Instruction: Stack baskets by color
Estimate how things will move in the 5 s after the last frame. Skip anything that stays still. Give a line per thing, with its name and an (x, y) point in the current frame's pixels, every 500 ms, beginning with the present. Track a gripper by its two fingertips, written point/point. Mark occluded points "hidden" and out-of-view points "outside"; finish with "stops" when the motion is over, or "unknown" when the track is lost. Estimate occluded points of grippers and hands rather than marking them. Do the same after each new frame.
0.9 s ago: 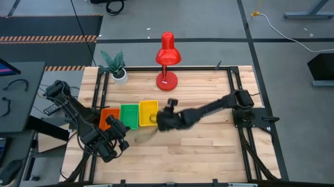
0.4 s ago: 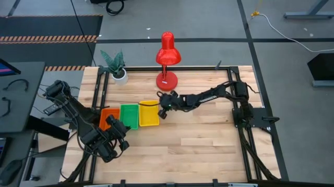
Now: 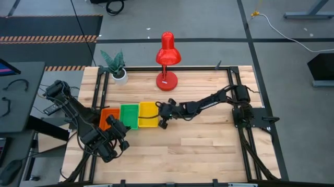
robot's left gripper: (131, 128)/(131, 128) (131, 128)/(131, 128) (133, 121)/(133, 121) (130, 121)/(130, 121) (130, 128)/(130, 128) (138, 120)/(139, 120) (156, 110)/(156, 110) (135, 102)/(135, 102) (131, 105)/(131, 105) (130, 109)/(130, 109) (131, 110)/(131, 111)
robot's right gripper: (158, 113)/(158, 113) (160, 118)/(160, 118) (158, 117)/(158, 117) (157, 115)/(157, 115) (167, 120)/(167, 120) (195, 125)/(195, 125) (208, 115)/(208, 115) (210, 114)/(210, 114) (208, 109)/(208, 109) (208, 113)/(208, 113) (208, 112)/(208, 112)

